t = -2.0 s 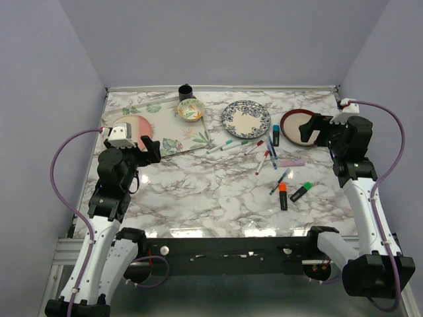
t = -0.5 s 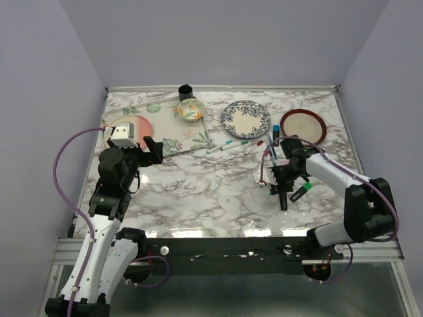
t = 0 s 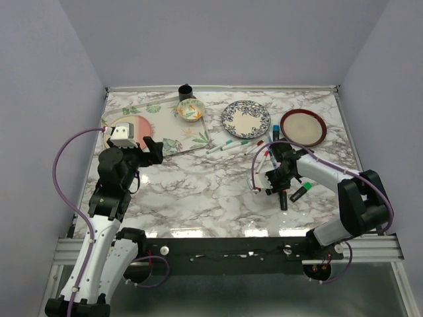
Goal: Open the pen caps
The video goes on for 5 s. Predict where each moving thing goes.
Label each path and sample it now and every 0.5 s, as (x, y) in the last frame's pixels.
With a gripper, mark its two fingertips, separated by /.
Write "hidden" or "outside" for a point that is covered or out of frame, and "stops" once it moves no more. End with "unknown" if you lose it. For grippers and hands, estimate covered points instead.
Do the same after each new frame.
thin dark green pen: (278, 184) hidden hidden hidden (264, 160) (262, 161) (260, 162) (261, 161) (264, 159) (256, 163) (242, 173)
translucent light blue pen cap: hidden hidden hidden hidden (266, 177) (261, 178) (257, 179) (257, 178) hidden (214, 186) hidden
robot's left gripper: (139, 142)/(161, 142) (138, 142)/(161, 142) (139, 142)/(161, 142) (148, 140)/(170, 142) (180, 147)/(195, 150) (223, 184)/(237, 189) (250, 177)/(263, 179) (262, 181)/(262, 181) (258, 208)/(258, 208) (210, 187)/(210, 187) (171, 187)/(172, 186)
robot's right gripper: (275, 190)/(272, 184) (272, 185)/(271, 184) (268, 183)/(268, 182) (263, 172)/(263, 172) (261, 152)/(261, 151) (263, 153)/(263, 153) (261, 156)/(261, 156) (261, 155)/(261, 155) (269, 149)/(269, 149) (256, 157)/(256, 157) (234, 166)/(234, 166)

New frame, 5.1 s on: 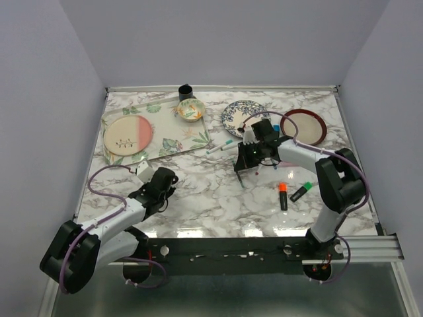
pink highlighter: (290, 163) (290, 163) (290, 163) (290, 163) hidden (290, 163) (290, 163) (293, 165) (293, 162) (281, 154) (263, 165)
lilac highlighter cap: (300, 163) (300, 163) (300, 163) (300, 163) hidden (300, 163) (300, 163) (303, 165) (302, 164) (284, 159) (263, 177)
robot's left gripper: (168, 187)/(169, 185) (162, 189)/(169, 184) (162, 182)/(175, 173) (162, 146)/(184, 145) (155, 158)/(178, 163) (153, 155)/(176, 159) (153, 155)/(176, 159) (153, 155)/(176, 159) (156, 155)/(178, 160) (171, 156)/(191, 162) (215, 177)/(232, 183)
robot's right gripper: (236, 169)/(236, 169) (237, 172)/(241, 171) (235, 165)/(243, 157) (264, 171)/(270, 158) (280, 179)/(280, 164) (284, 167)/(283, 154) (285, 170)/(283, 162) (286, 168)/(286, 164) (288, 165)/(288, 160) (270, 142)/(272, 138) (262, 157)/(264, 156)

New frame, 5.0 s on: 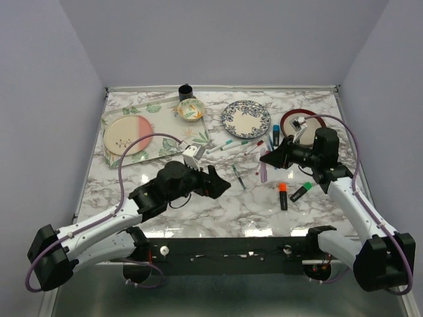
pink highlighter: (263, 165) (261, 163) (262, 157) (267, 156) (289, 152) (284, 157) (265, 163) (264, 166) (261, 170) (247, 177) (245, 178)
lilac highlighter cap: (264, 177) (260, 174) hidden hidden hidden hidden hidden hidden hidden hidden (163, 186)
robot's left gripper: (213, 177)/(229, 183) (235, 175)/(253, 178) (260, 170)/(266, 171) (266, 173)/(269, 174) (258, 194)/(261, 195) (209, 184)/(211, 184) (173, 185)/(175, 183) (157, 188)/(159, 186) (157, 186)/(160, 183) (154, 187)/(163, 178) (153, 181)/(166, 170)
robot's right gripper: (262, 157)/(264, 156) (261, 153)/(263, 154) (260, 153)/(263, 154) (269, 154)/(271, 156) (294, 145)/(296, 148) (284, 151)/(286, 152) (262, 155)/(265, 155) (261, 159)/(264, 159) (258, 163)/(260, 162) (243, 170)/(245, 169) (240, 174)/(246, 172)

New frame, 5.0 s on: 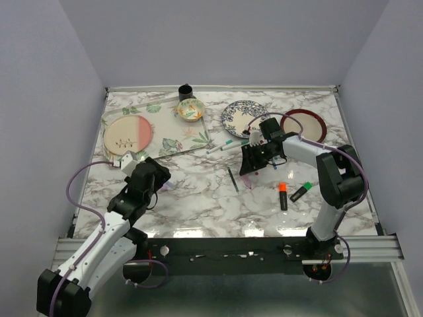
thin dark green pen: (233, 180) (222, 183) (214, 186) (214, 186) (224, 182) stops
robot's left gripper: (153, 179)/(166, 168) (156, 152)/(175, 147) (198, 188)/(198, 188) (208, 186)/(208, 186) (218, 180)/(218, 180) (212, 172)/(217, 172) (173, 153)/(194, 155) (159, 158)/(181, 161) (152, 156)/(175, 159) stops
robot's right gripper: (240, 174)/(246, 172) (239, 170)/(246, 164) (240, 171)/(245, 164) (241, 170)/(247, 162) (244, 167)/(249, 160) (249, 164)/(256, 156) (256, 161)/(265, 153) (268, 179)/(265, 160) (273, 171)/(263, 154) (271, 174)/(260, 161) (268, 173)/(257, 163)

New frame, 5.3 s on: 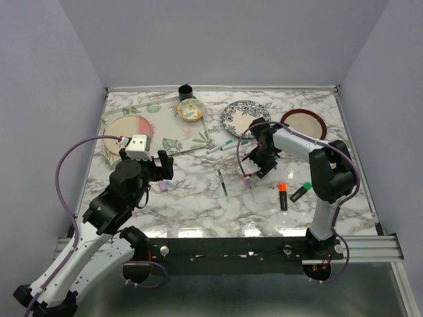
white marker with red ends: (262, 163) hidden hidden hidden hidden hidden (260, 152) (259, 155) (258, 159) (256, 165) (249, 187)
red marker cap: hidden hidden hidden hidden hidden hidden (254, 165) (254, 168) (254, 173) (252, 177) (243, 198)
robot's left gripper: (148, 156)/(172, 157) (148, 156)/(171, 157) (147, 156)/(171, 157) (152, 155)/(176, 158) (176, 160)/(196, 166) (212, 183)/(229, 191) (236, 176)/(254, 181) (250, 168)/(263, 171) (257, 171)/(258, 171) (254, 184)/(254, 184) (245, 209)/(245, 209)
robot's right gripper: (265, 170)/(256, 162) (261, 166)/(259, 164) (257, 165)/(256, 164) (249, 154)/(249, 152) (256, 150)/(256, 149) (261, 149)/(262, 149) (260, 149)/(260, 149) (258, 150)/(259, 150) (259, 152)/(259, 152) (258, 163)/(259, 163) (274, 147)/(274, 147)

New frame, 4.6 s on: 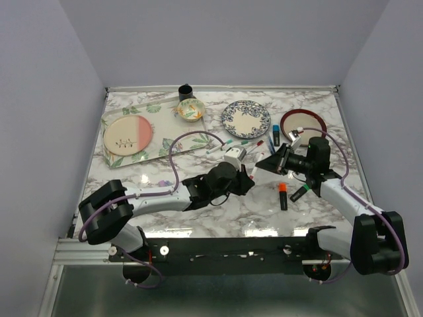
thin dark green pen: (223, 183) (223, 183) hidden (223, 183) (223, 183) (223, 183) (223, 183) (227, 182) (234, 179) (238, 178) (239, 178)
white marker with red ends: (256, 166) (248, 193) (239, 174) (254, 165) (263, 157) (271, 151) (273, 150) (273, 151) (272, 152) (262, 156) (245, 164)
red marker cap: (251, 178) (241, 203) (234, 186) (251, 175) (256, 178) hidden hidden hidden hidden hidden hidden
robot's left gripper: (253, 184)/(254, 184) (241, 208)/(242, 209) (237, 190)/(238, 190) (254, 178)/(255, 178) (259, 182)/(260, 182) (243, 200)/(244, 201) (209, 192)/(210, 192) (221, 183)/(222, 183) (229, 181)/(230, 181) (216, 181)/(217, 181) (180, 193)/(181, 193)
robot's right gripper: (259, 163)/(259, 163) (275, 147)/(275, 147) (256, 153)/(260, 155) (250, 157)/(252, 160) (259, 153)/(259, 153) (269, 146)/(269, 146) (269, 147)/(269, 147) (268, 148)/(268, 148) (268, 148)/(268, 148) (257, 150)/(257, 150) (231, 173)/(231, 173)

